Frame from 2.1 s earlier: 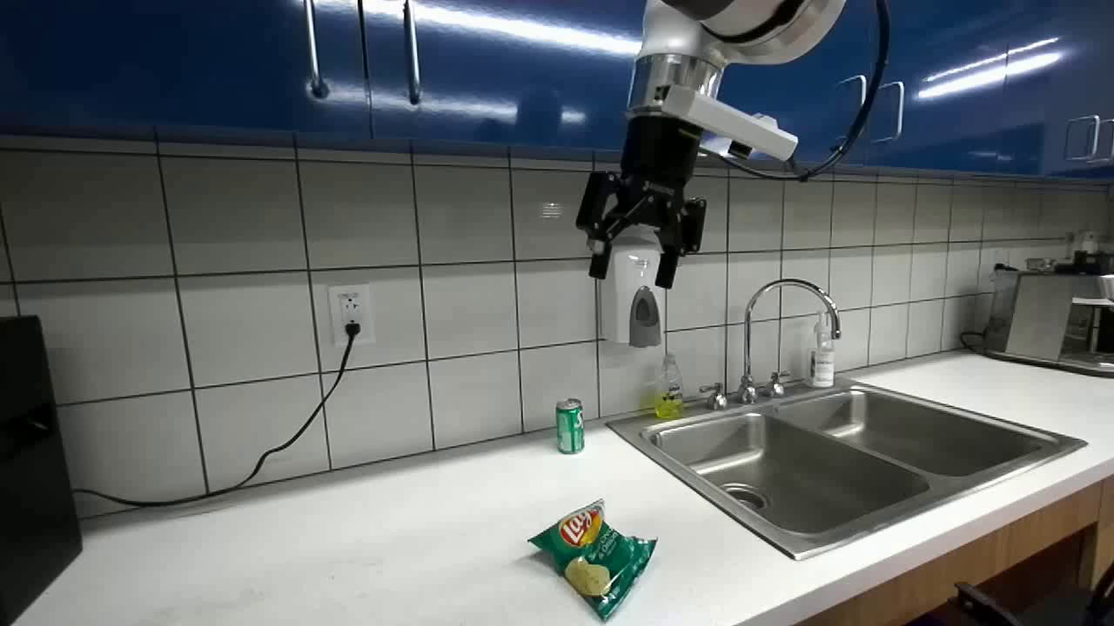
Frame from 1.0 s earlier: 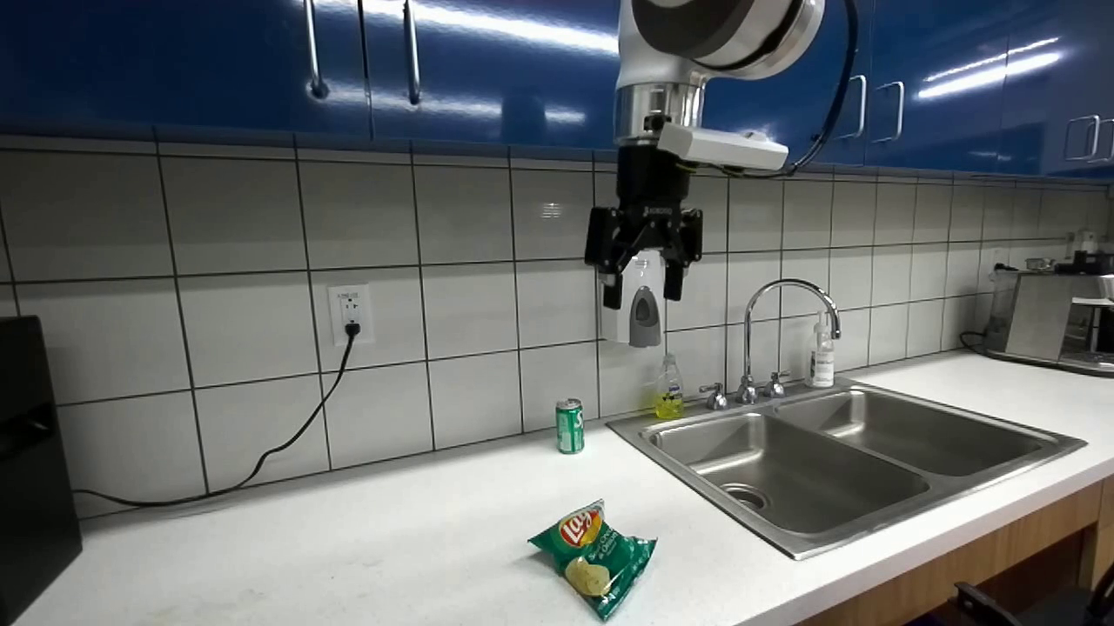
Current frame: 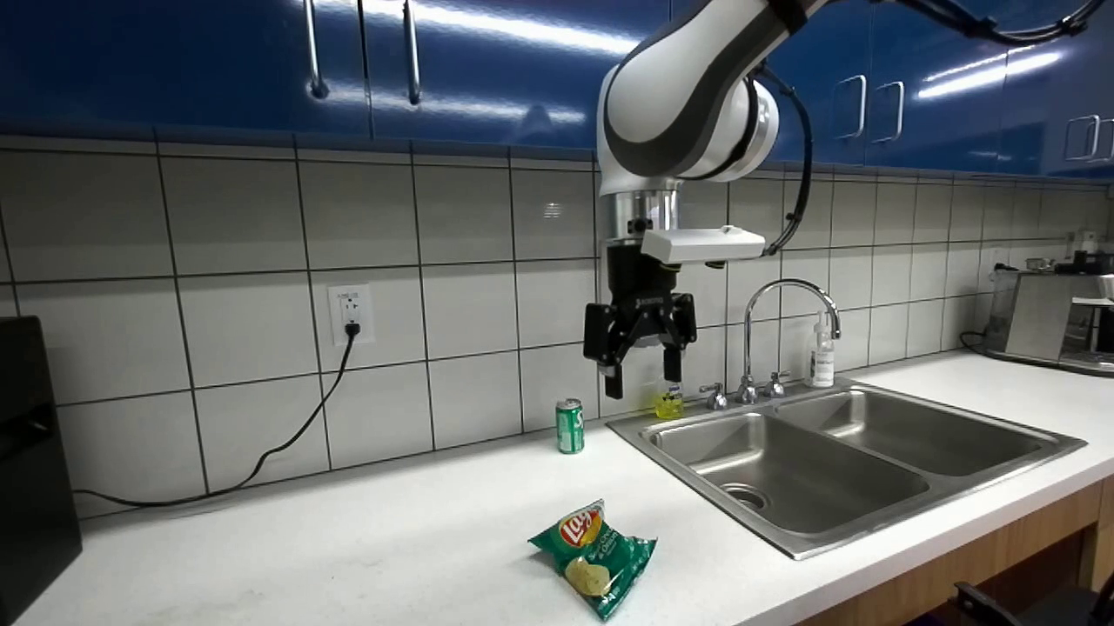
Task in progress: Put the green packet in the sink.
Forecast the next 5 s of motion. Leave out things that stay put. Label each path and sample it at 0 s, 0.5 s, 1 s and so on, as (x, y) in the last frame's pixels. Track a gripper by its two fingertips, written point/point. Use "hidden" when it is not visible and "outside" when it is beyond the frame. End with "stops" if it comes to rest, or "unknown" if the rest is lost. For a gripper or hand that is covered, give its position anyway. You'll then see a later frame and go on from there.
green chip packet: (594, 558) (594, 558) (594, 558) (594, 558) (594, 558) (594, 558) (594, 555) (595, 544) (592, 534) (578, 512) (587, 484)
gripper: (668, 379)/(618, 395) (661, 430)/(612, 450) (649, 469)/(600, 491) (635, 495)/(586, 517) (629, 511)/(581, 533) (630, 516)/(583, 538) (620, 525)/(587, 541) (605, 528)/(598, 531) (597, 520)/(597, 520) (580, 496)/(580, 496) (578, 472)/(578, 473)

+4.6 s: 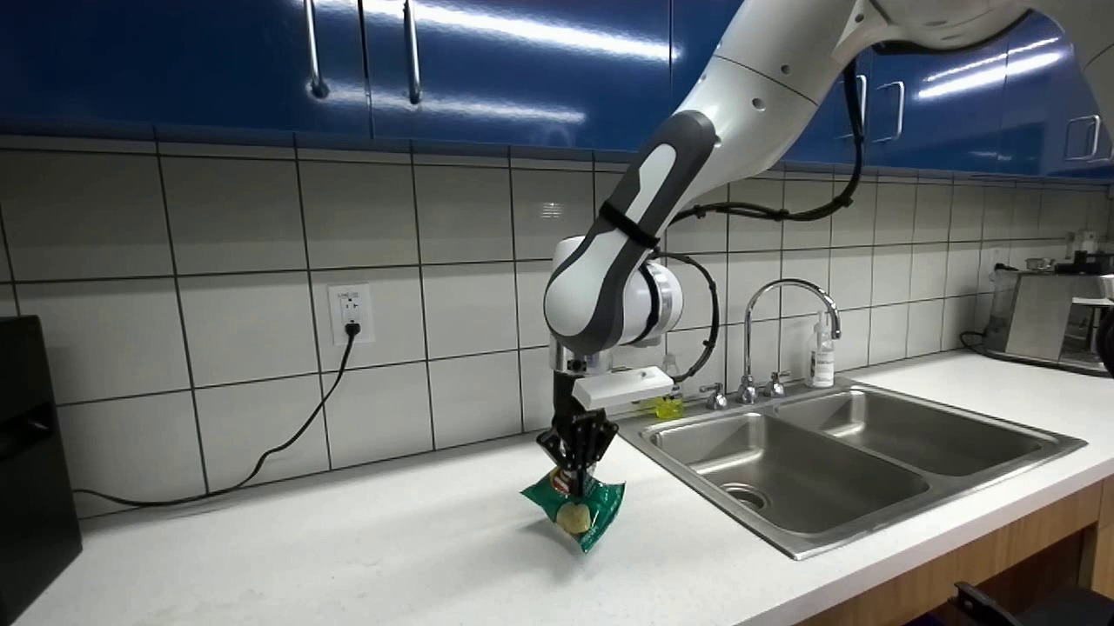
green chip packet: (574, 506) (590, 479) (627, 451) (691, 433) (743, 436) (766, 458) (768, 486) (764, 499) stops
gripper: (578, 490)/(577, 490) (582, 468)/(582, 468) (625, 439)/(625, 439) (691, 420)/(690, 420) (749, 422)/(748, 422) (766, 447)/(766, 447) (768, 480)/(767, 480) (764, 501)/(763, 501) (757, 502)/(756, 502) (761, 502)/(741, 501) (751, 463)/(708, 461)

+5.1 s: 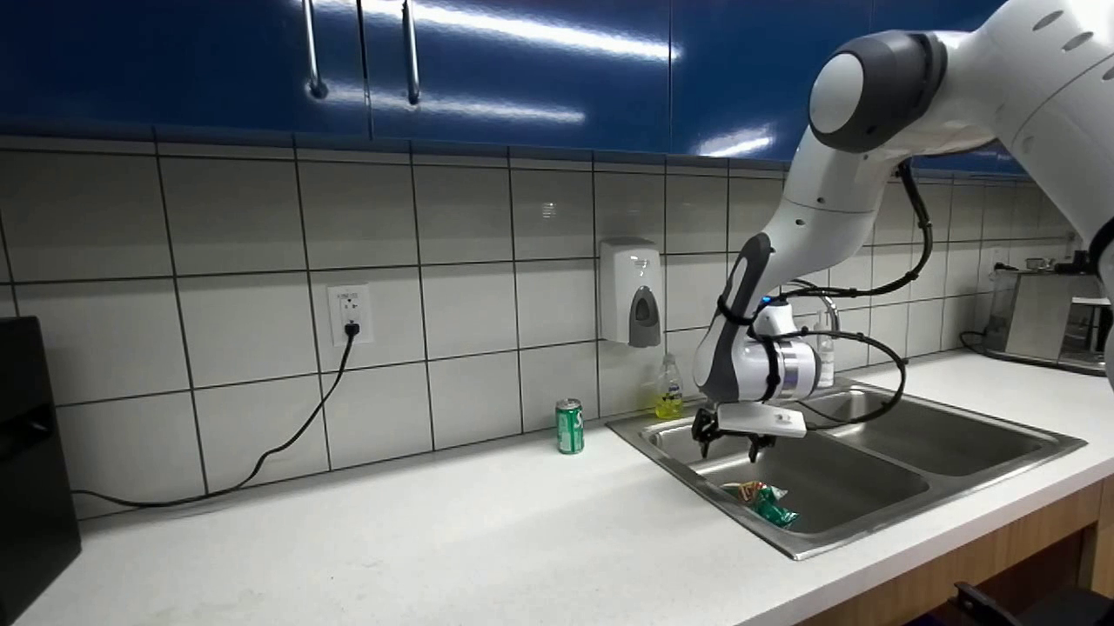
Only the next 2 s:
gripper: (749, 458)/(706, 456) (749, 434)/(705, 434) (764, 417)/(719, 425) (775, 422)/(726, 433) (794, 428)/(739, 440)

